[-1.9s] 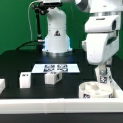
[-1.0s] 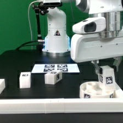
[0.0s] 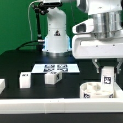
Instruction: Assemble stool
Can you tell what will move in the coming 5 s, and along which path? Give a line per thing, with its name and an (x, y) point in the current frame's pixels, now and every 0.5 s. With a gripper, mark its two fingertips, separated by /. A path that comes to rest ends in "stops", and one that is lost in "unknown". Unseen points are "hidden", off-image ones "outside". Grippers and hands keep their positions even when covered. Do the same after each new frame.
white tagged stool leg: (108, 80) (110, 80) (111, 81) (111, 81) (111, 81) (111, 81) (111, 81) (111, 81) (111, 81) (111, 80) (110, 80)
gripper: (103, 72)/(115, 73) (105, 72)/(114, 73) (108, 71)/(114, 74) (106, 67)/(119, 71) (104, 67)/outside (104, 69)/outside (103, 70)/outside (106, 71)/(121, 66) (106, 72)/(115, 67) (114, 75)/(114, 70) (113, 74)/(113, 71)

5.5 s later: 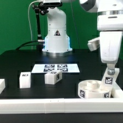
white round stool seat: (95, 90) (95, 88) stops
white tagged stool leg: (109, 80) (107, 80) (105, 80) (102, 80) (100, 80) stops
gripper: (111, 74)/(112, 71) (107, 74)/(113, 71) (101, 74)/(111, 72) (94, 74)/(106, 73) (87, 68)/(110, 67) (62, 60)/(85, 58) (62, 61)/(84, 60) (41, 66)/(61, 66) (38, 67)/(59, 67) (37, 69)/(53, 71) (39, 69)/(56, 70)

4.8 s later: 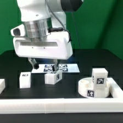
white tagged stool leg: (54, 77) (54, 77) (54, 77) (54, 77) (54, 77) (54, 77) (55, 77) (58, 72) (63, 63) (66, 60) (72, 57)
gripper: (37, 69)/(53, 71) (39, 69)/(56, 70) (40, 68)/(56, 69) (40, 70)/(57, 71) (42, 73)/(59, 74) (44, 76)/(61, 78) (49, 78)/(57, 78) (50, 75)/(59, 76) (58, 62)/(67, 62) (60, 58)/(70, 58) (66, 52)/(77, 52)

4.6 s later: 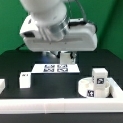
white tagged stool leg: (100, 80) (100, 80) (100, 80) (100, 80) (100, 80) (100, 80) (100, 80) (100, 80) (99, 80) (98, 80) (97, 80)
white tagged stool leg: (68, 59) (73, 57) (76, 58) (78, 60) (79, 62) (81, 64) (82, 64) (83, 66) (84, 69) (84, 70) (83, 71)
gripper: (61, 57)/(71, 57) (67, 53)/(77, 52) (71, 51)/(81, 50) (74, 50)/(85, 49) (75, 54)/(86, 53) (75, 54)/(86, 53) (78, 55)/(88, 54) (78, 58)/(88, 56) (78, 60)/(89, 58) (79, 62)/(90, 61) (78, 62)/(88, 61)

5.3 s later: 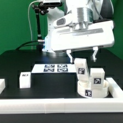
gripper: (77, 63)/(89, 62) (72, 58)/(92, 56) (71, 52)/(93, 50) (71, 55)/(92, 53) (72, 55)/(92, 52) (72, 56)/(92, 52) (73, 57)/(89, 52) (75, 57)/(86, 52) (77, 61)/(86, 56) (76, 67)/(85, 61) (80, 68)/(88, 62)

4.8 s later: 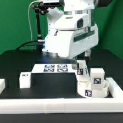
white tagged stool leg: (97, 80) (95, 79) (94, 79) (94, 79) (94, 79) (93, 80) (91, 81) stops
white tagged stool leg: (81, 72) (80, 72) (79, 72) (80, 72) (82, 72) (84, 72) (86, 73) (86, 73) stops
gripper: (77, 68)/(86, 62) (81, 67)/(85, 64) (76, 67)/(84, 64) (76, 66)/(86, 64) (76, 66)/(87, 65) (78, 66)/(88, 66) (80, 66)/(88, 67) (81, 65)/(89, 67) (81, 59)/(94, 61) (79, 60)/(99, 59) (80, 61)/(101, 58)

